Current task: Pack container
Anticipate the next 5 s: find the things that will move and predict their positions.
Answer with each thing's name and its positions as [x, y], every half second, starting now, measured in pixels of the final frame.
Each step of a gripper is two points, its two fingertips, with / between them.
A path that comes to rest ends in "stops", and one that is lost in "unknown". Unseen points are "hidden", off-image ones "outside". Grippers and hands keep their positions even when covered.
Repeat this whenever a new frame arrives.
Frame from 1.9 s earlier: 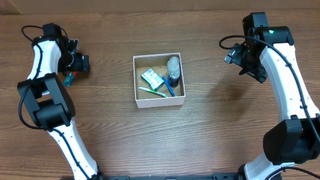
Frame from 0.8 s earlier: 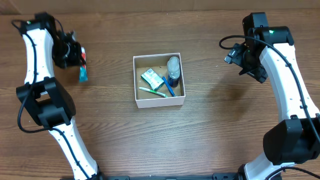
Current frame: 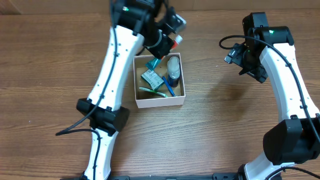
teal and red toothpaste tube: [165, 52] [158, 75] [158, 83] [158, 92] [158, 93] [157, 97] stops
robot's left gripper: [166, 51]/[167, 52] [160, 73]/[160, 74] [156, 92]/[156, 92] [160, 91]/[160, 92] [160, 92]/[160, 94] [159, 89]/[159, 97] [135, 64]/[156, 84] [81, 93]/[116, 99] [84, 141]/[114, 145] [98, 127]/[127, 144] [102, 94]/[131, 109]

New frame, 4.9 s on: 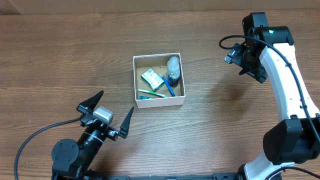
robot's left gripper: [103, 92]/[132, 107] [99, 100]/[127, 112] [93, 104]/[120, 110] stops
robot's right gripper: [233, 63]/[256, 76] [233, 63]/[256, 76] [233, 63]/[256, 76] [233, 63]/[256, 76] [232, 57]/[258, 71] [301, 90]/outside [260, 89]/[278, 90] [243, 93]/[264, 94] [236, 96]/[260, 97] [218, 107]/[244, 98] [222, 104]/[248, 98]

